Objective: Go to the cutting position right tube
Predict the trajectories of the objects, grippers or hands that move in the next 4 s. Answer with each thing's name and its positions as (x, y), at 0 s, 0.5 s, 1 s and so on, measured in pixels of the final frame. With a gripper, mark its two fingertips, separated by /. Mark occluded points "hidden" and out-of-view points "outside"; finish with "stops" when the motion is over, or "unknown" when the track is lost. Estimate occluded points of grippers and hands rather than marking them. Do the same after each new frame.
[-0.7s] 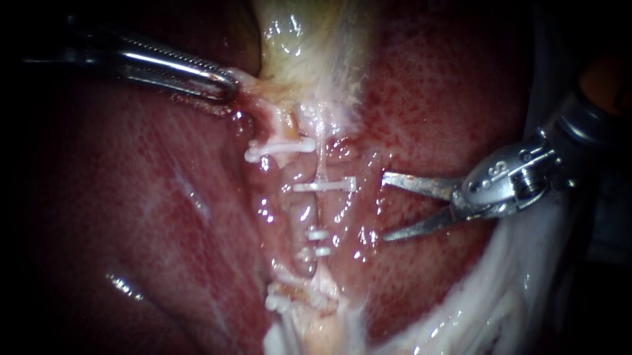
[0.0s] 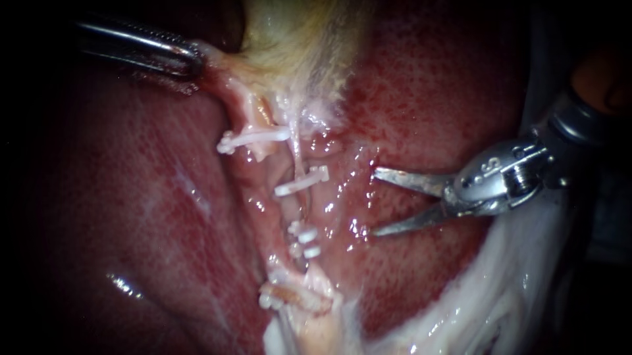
right gripper: (374, 173)/(372, 234) (333, 184)/(326, 236) (304, 193)/(296, 237) (293, 197)/(291, 237) (282, 201)/(285, 238) (263, 209)/(272, 246) (245, 225)/(261, 264) (239, 227)/(261, 271) (238, 216)/(262, 265)

